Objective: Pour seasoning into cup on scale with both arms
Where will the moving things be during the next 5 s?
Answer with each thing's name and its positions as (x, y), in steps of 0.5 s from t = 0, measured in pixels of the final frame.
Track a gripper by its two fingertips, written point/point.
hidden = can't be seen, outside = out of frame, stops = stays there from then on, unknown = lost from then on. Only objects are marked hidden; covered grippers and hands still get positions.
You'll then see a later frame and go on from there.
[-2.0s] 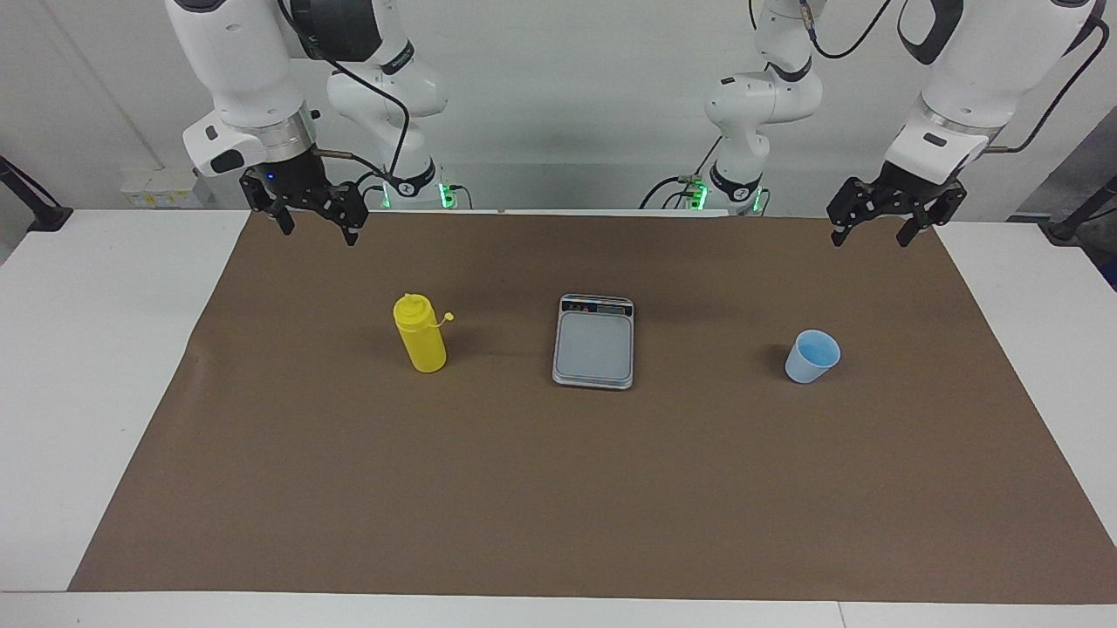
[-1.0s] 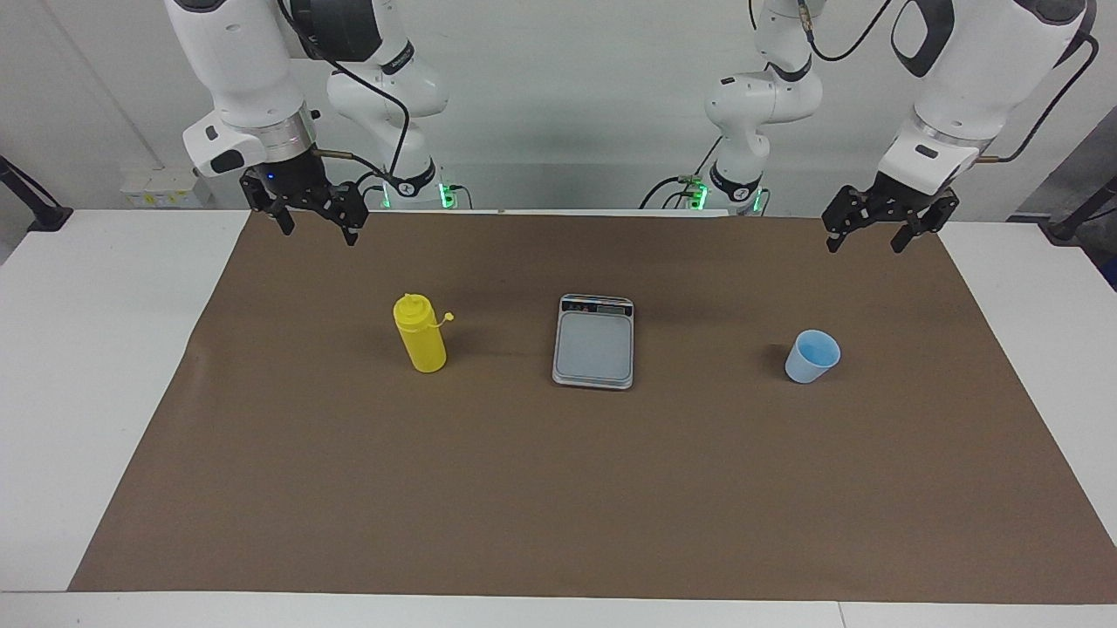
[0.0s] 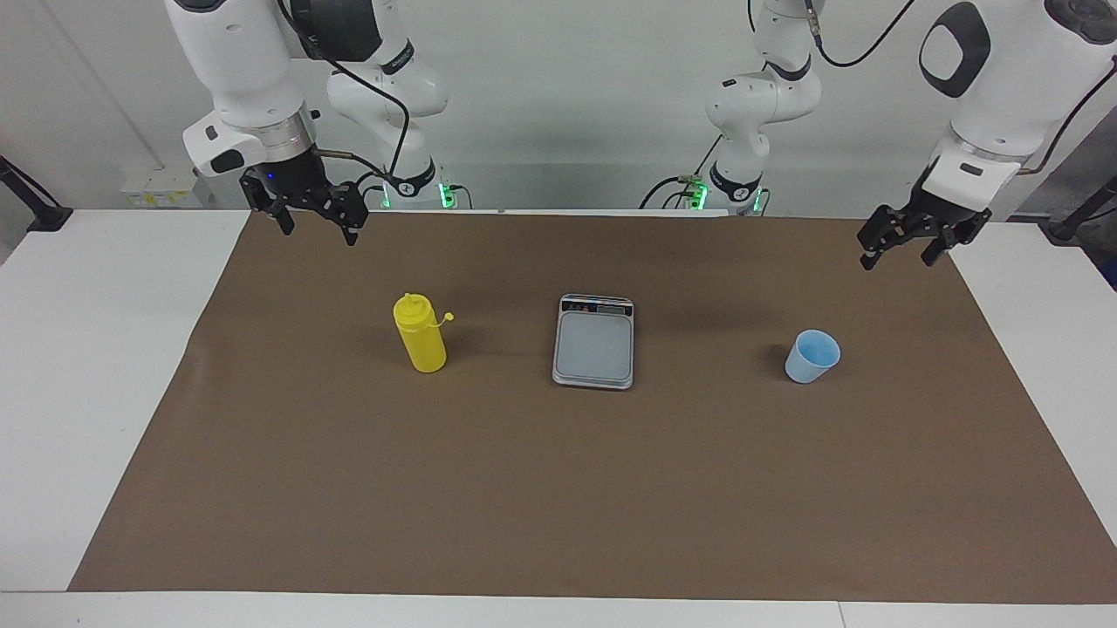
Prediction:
blue plastic cup: (812, 356) (812, 356) (812, 356) (812, 356) (820, 356) (807, 315) (724, 307) (652, 316) (613, 329) (599, 340) (599, 339)
robot's left gripper: (877, 297)/(929, 290) (844, 341)/(888, 332) (820, 357)/(859, 345) (823, 360)/(838, 356) (852, 349)/(854, 349) (854, 313)/(856, 313) (722, 308)/(724, 308) (650, 322)/(652, 322) (621, 336)/(622, 336) (615, 341)/(617, 341) (607, 343)/(626, 339)

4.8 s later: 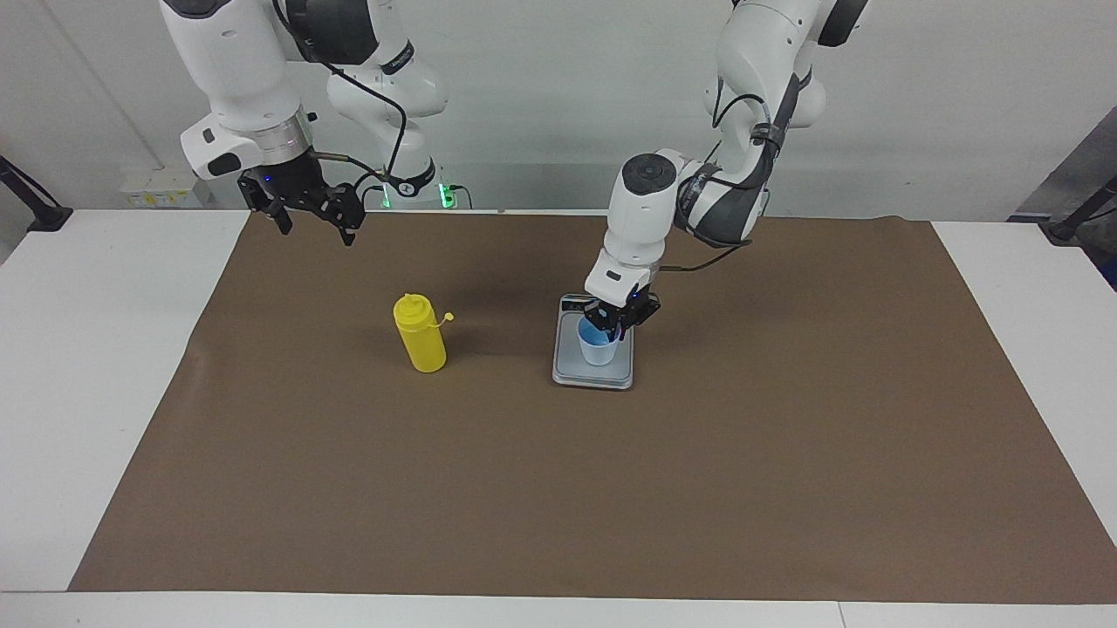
yellow squeeze bottle: (419, 333) (419, 333) (419, 333) (419, 333) (419, 333) (419, 333) (419, 333) (419, 333) (422, 333) (431, 340) (479, 337)
robot's left gripper: (614, 341)/(618, 340) (622, 345)/(663, 336) (699, 320)/(752, 311) (779, 280)/(838, 277) (838, 253)/(899, 250) (844, 248)/(905, 246) (862, 243)/(922, 242) (861, 242)/(922, 242) (859, 244)/(919, 244) (861, 241)/(921, 241) (865, 237)/(926, 237)
robot's right gripper: (290, 229)/(347, 240) (290, 229)/(348, 240) (285, 228)/(343, 239) (284, 232)/(340, 245) (303, 245)/(341, 269) (346, 282)/(371, 316) (376, 306)/(387, 346) (408, 312)/(413, 352) (425, 320)/(427, 359) (441, 334)/(440, 359) (481, 331)/(482, 356)

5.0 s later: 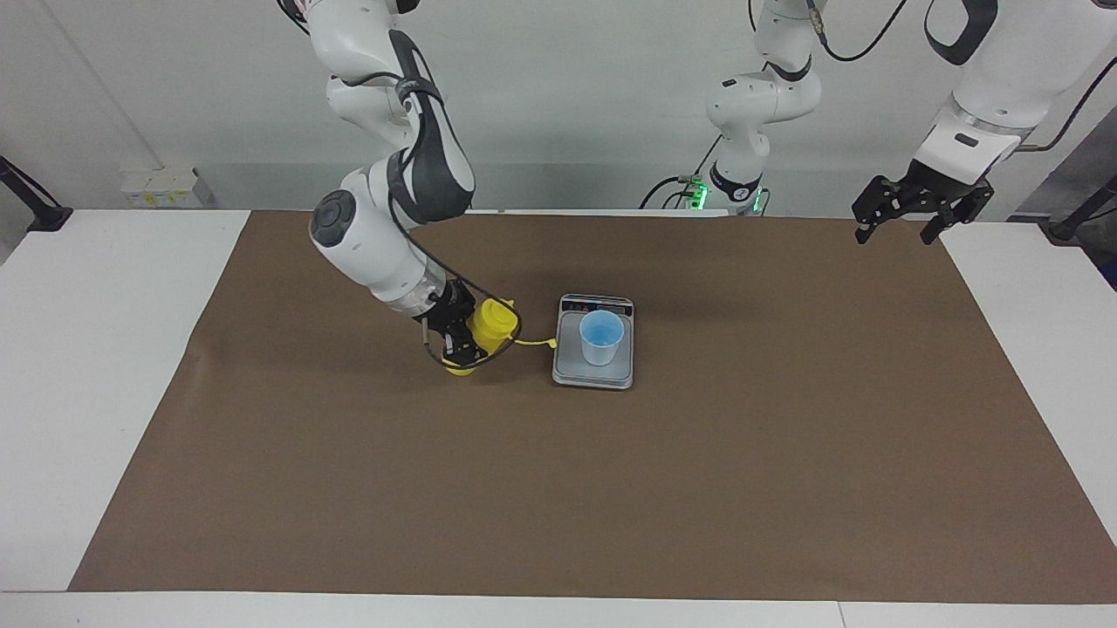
yellow squeeze bottle: (480, 337) (501, 348) (518, 361) (525, 367) (526, 368) (541, 368) (548, 367) (552, 364) (544, 355) (537, 343) (520, 327)
robot's right gripper: (482, 331)/(483, 356) (497, 342)/(502, 365) (515, 355)/(527, 377) (514, 366)/(531, 386) (522, 364)/(544, 381) (528, 367)/(553, 382) (540, 368)/(567, 381) (537, 369)/(564, 381) (537, 353)/(558, 367) (527, 347)/(536, 364) (521, 325)/(522, 347)

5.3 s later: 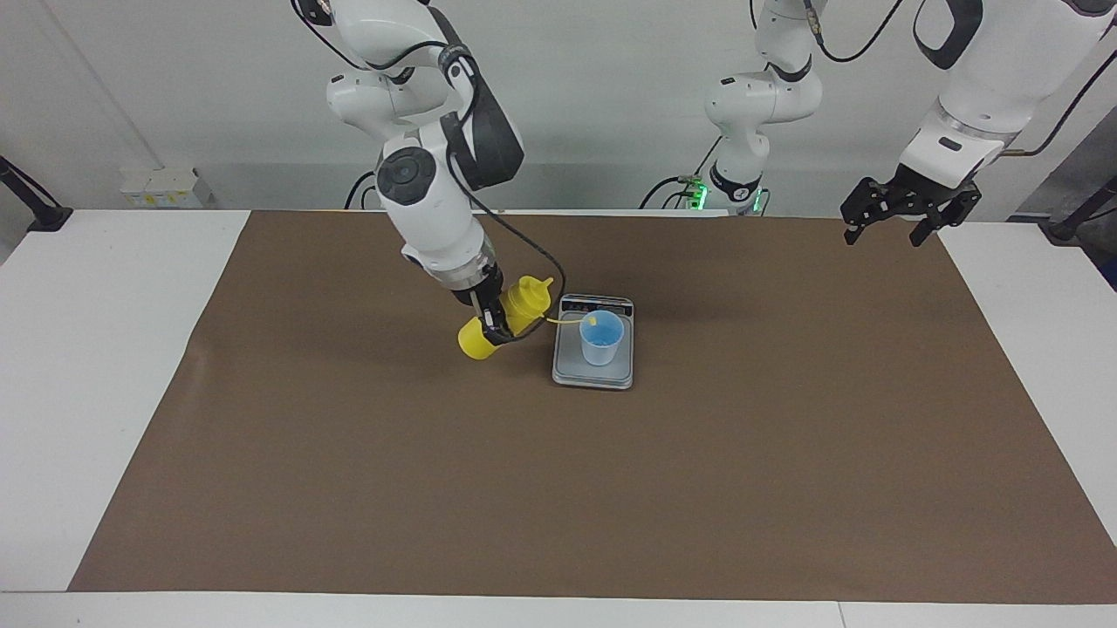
yellow squeeze bottle: (503, 318) (473, 314) (447, 312) (425, 313) (415, 322) stops
robot's right gripper: (504, 314)/(508, 338) (467, 308)/(474, 331) (435, 306)/(440, 327) (427, 307)/(430, 328) (423, 307)/(425, 335) (404, 305)/(408, 342) (333, 290)/(354, 319) (351, 277)/(396, 293) (343, 271)/(399, 278) (299, 263)/(359, 270) (276, 238)/(337, 244)

